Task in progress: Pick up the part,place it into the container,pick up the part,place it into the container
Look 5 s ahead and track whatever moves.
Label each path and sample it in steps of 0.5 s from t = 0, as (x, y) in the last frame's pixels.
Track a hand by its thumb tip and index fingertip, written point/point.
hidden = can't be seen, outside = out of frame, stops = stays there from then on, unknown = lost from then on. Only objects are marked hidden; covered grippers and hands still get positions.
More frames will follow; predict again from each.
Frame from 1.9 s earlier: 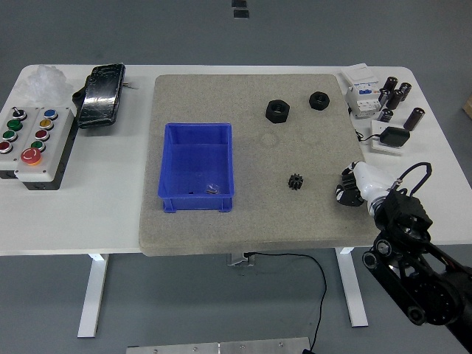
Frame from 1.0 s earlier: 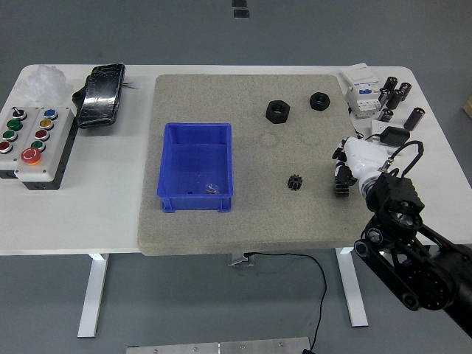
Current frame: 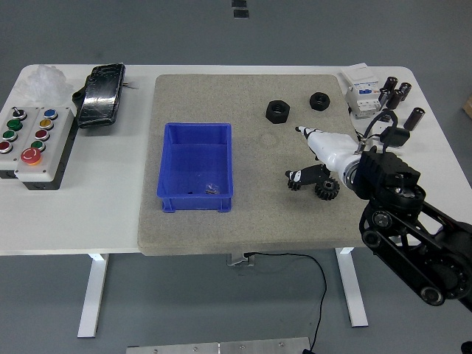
large black gear: (327, 189) (327, 188) (327, 187) (326, 187) (322, 168) (261, 136) (198, 159) (176, 180) (187, 185) stops
white and black robot hand: (287, 174)/(297, 129) (305, 188)/(319, 145) (316, 199)/(330, 165) (322, 195)/(328, 173) (318, 177)/(323, 156) (257, 148)/(260, 123) (199, 173)/(195, 146) (189, 180)/(198, 130) (255, 161)/(271, 119) (288, 185)/(306, 155) (292, 189)/(298, 170)

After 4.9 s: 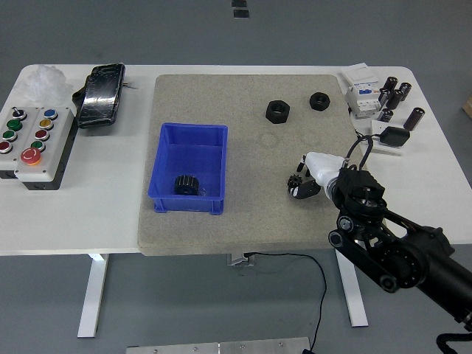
small black gear: (295, 181) (299, 176) (240, 155) (204, 161) (203, 178) (205, 182) stops
white and black robot hand: (291, 190)/(298, 170) (296, 185)/(297, 169) (241, 164)/(236, 149) (201, 163)/(197, 130) (228, 130)/(242, 90) (305, 105)/(326, 84) (381, 121)/(380, 99) (418, 114)/(422, 99) (442, 120)/(450, 107) (454, 116)/(462, 104) (450, 100)/(458, 90)

